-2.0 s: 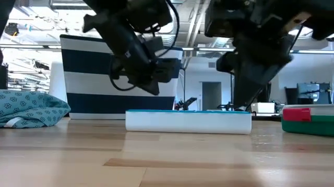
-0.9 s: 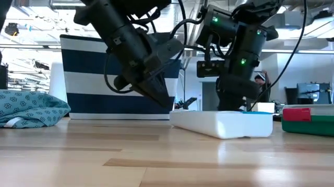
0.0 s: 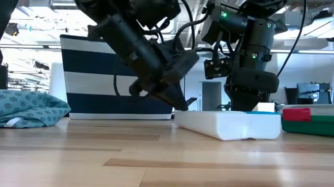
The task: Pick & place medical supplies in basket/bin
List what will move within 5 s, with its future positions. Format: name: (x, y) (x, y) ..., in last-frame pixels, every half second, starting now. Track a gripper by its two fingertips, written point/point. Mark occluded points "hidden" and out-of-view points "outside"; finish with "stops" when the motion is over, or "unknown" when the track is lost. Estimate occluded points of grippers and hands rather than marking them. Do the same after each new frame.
white and blue pill organizer: (228, 124) (225, 111) (228, 116) (230, 122) (231, 124) (213, 124) (193, 124) (186, 124) (188, 124) (192, 124) (180, 124)
robot's left gripper: (184, 110)/(184, 110) (177, 114)/(177, 114) (179, 92)/(179, 92) (176, 86)/(176, 86) (209, 90)/(209, 90) (194, 109)/(194, 109) (184, 105)/(184, 105) (178, 86)/(178, 86) (169, 106)/(169, 106) (170, 113)/(170, 113) (177, 115)/(177, 115)
robot's right gripper: (233, 128)/(233, 128) (237, 129)/(237, 129) (260, 132)/(257, 132) (244, 91)/(244, 99) (238, 99)/(239, 108) (223, 114)/(226, 122) (214, 110)/(219, 119) (215, 101)/(220, 112) (217, 98)/(223, 109) (197, 111)/(206, 124) (180, 99)/(188, 112)

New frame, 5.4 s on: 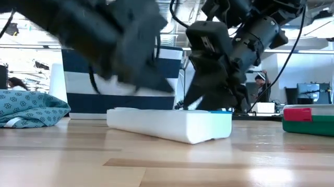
white and blue pill organizer: (170, 124) (169, 124) (173, 122) (174, 114) (175, 112) (176, 115) (179, 111) (187, 102) (195, 92) (184, 45) hidden
robot's left gripper: (176, 87)/(176, 87) (158, 98)/(158, 98) (153, 115)/(153, 115) (149, 117)/(149, 117) (142, 129)/(142, 129) (151, 120)/(151, 120) (155, 109)/(155, 109) (158, 103)/(158, 103) (167, 98)/(167, 98) (134, 10)/(134, 10) outside
robot's right gripper: (184, 104)/(191, 114) (184, 105)/(192, 115) (183, 103)/(190, 114) (189, 99)/(195, 113) (186, 89)/(192, 109) (188, 95)/(192, 111) (191, 97)/(194, 112) (190, 78)/(190, 101) (184, 82)/(186, 102) (170, 50)/(170, 66) outside

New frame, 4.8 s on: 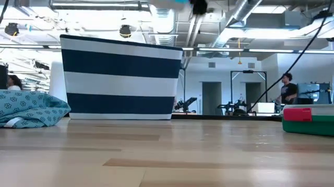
white and blue pill organizer: (170, 1) (143, 32) hidden hidden hidden hidden hidden hidden hidden hidden hidden
robot's right gripper: outside (150, 24)/(154, 26) (127, 68)/(132, 68) (131, 72)/(136, 72) outside outside (275, 7)/(274, 14) (325, 22)/(327, 33) outside (333, 98)/outside outside

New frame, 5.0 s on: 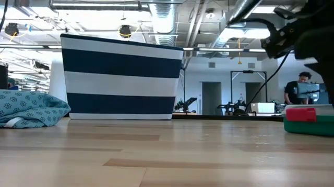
green case with red latches: (312, 120) (312, 120) (312, 120) (312, 120) (315, 120) (313, 112) (269, 70) (209, 40) (161, 41) hidden hidden
robot's right gripper: outside outside outside outside outside outside (281, 63)/(281, 63) (201, 14)/(201, 14) (158, 31)/(158, 31) (130, 62)/(131, 62) (129, 67)/(132, 67)

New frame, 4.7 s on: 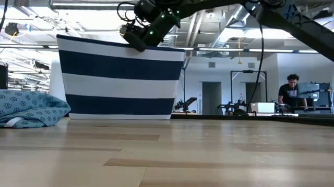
robot's left gripper: outside outside outside outside (70, 17)/(70, 17) (65, 42)/(65, 42) (64, 45)/(64, 45) (66, 27)/(66, 27) outside outside outside
robot's right gripper: (128, 67)/(129, 67) (131, 63)/(134, 61) (147, 4)/(150, 5) outside/(199, 3) outside/(234, 4) (261, 27)/(256, 32) (266, 41)/(260, 46) (263, 49)/(258, 54) stops

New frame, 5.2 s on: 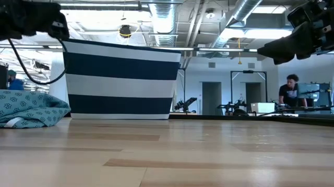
robot's left gripper: (60, 6)/(60, 6) (64, 25)/(64, 25) (77, 39)/(77, 39) stops
robot's right gripper: (264, 47)/(258, 51) (264, 58)/(258, 62) (262, 61)/(258, 65) stops

